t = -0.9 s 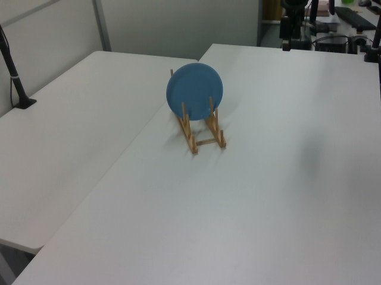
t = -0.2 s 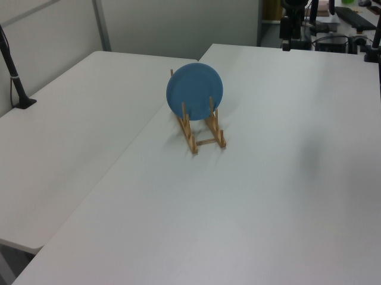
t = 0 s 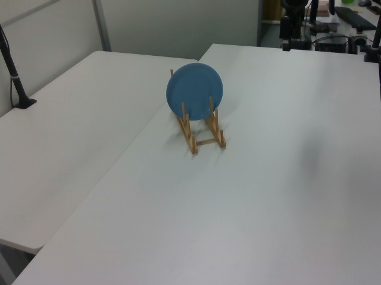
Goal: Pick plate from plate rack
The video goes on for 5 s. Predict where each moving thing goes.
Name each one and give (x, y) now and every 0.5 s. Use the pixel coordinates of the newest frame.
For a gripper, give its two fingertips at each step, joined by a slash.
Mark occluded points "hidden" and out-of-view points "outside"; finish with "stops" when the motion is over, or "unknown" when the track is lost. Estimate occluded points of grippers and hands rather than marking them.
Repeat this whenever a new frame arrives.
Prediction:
blue plate: (195, 91) (195, 91) (195, 91) (195, 91) (195, 91) (195, 91) (195, 91) (195, 91) (195, 90) (195, 87) (196, 79)
gripper: (296, 39)/(286, 51) (294, 38)/(284, 49) (271, 35)/(261, 46) (233, 51)/(224, 67) (218, 59)/(209, 71) (215, 64)/(210, 72) (215, 65)/(210, 71) (215, 67)/(211, 72) (213, 69)/(212, 72) (214, 67)/(213, 68) (213, 59)/(213, 61)

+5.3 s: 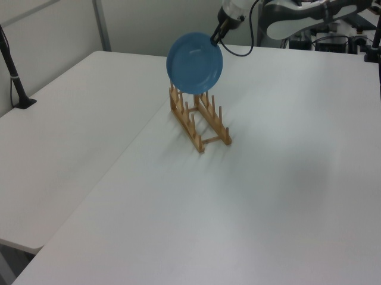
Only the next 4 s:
blue plate: (195, 63) (199, 67) (204, 74) (243, 98) (292, 117) (296, 133) (296, 142) stops
gripper: (214, 44)/(214, 45) (214, 39)/(213, 40) (223, 53)/(222, 54) (247, 75)/(247, 76) (276, 98)/(277, 98) (282, 120)/(283, 120) (279, 125)/(281, 126) (267, 89)/(273, 99) (273, 55)/(269, 68)

